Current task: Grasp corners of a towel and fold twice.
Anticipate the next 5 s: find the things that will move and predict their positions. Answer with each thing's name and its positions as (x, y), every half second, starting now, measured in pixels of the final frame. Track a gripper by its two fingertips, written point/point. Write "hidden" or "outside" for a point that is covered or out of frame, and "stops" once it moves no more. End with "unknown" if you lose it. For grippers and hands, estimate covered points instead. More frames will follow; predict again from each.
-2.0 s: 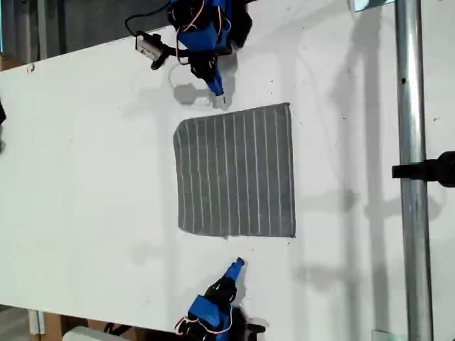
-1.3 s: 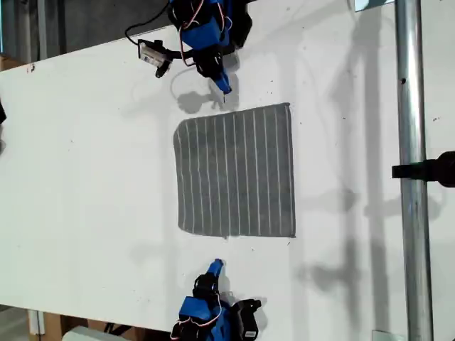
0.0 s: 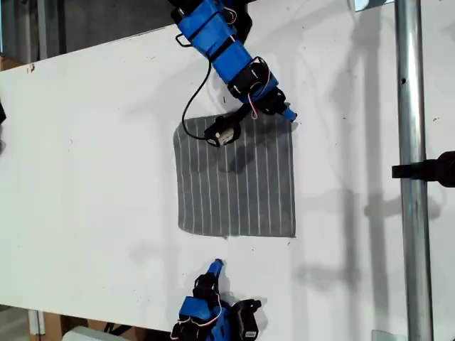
gray striped towel: (236, 173) (235, 173) (235, 173) (235, 173) (235, 173) (235, 173) (232, 176) (224, 177) (216, 178) (195, 175) (207, 173)
robot's left gripper: (220, 261)/(220, 261) (220, 261)/(220, 261) (237, 256)/(237, 256) (280, 233)/(285, 229) (282, 234)/(300, 220) (282, 227)/(288, 221) (278, 234)/(278, 233) (269, 240)/(270, 239) (199, 223)/(199, 222) (178, 231)/(179, 230) (206, 236)/(206, 236)
robot's right gripper: (275, 106)/(261, 92) (274, 111)/(268, 105) (273, 119)/(273, 118) (272, 120)/(272, 120) (272, 122)/(272, 122) (274, 123)/(274, 122) (283, 122)/(283, 122) (267, 124)/(266, 123) (194, 129)/(194, 129) (168, 121)/(168, 120) (206, 115)/(205, 114)

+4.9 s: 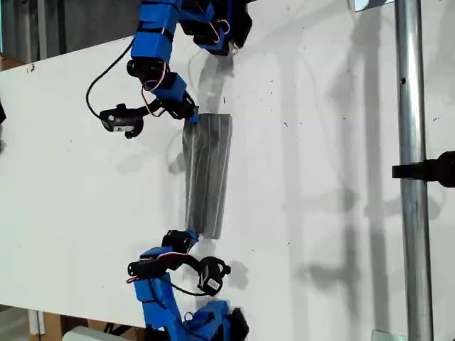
gray striped towel: (206, 173) (209, 175) (210, 173) (211, 170) (211, 170) (211, 170) (214, 167) (226, 139) (223, 161) stops
robot's left gripper: (195, 238)/(195, 237) (220, 238)/(221, 233) (208, 248)/(213, 230) (213, 263)/(216, 247) (233, 263)/(233, 253) (233, 263)/(233, 255) (233, 263)/(234, 256) (234, 263)/(234, 256) (233, 263)/(234, 256) (233, 263)/(234, 256) (228, 261)/(228, 254)
robot's right gripper: (196, 116)/(196, 116) (215, 114)/(215, 113) (222, 109)/(214, 92) (220, 87)/(218, 76) (210, 100)/(210, 79) (214, 117)/(212, 95) (214, 118)/(214, 118) (224, 92)/(224, 91) (215, 154)/(215, 154) (208, 173)/(206, 160) (205, 118)/(205, 117)

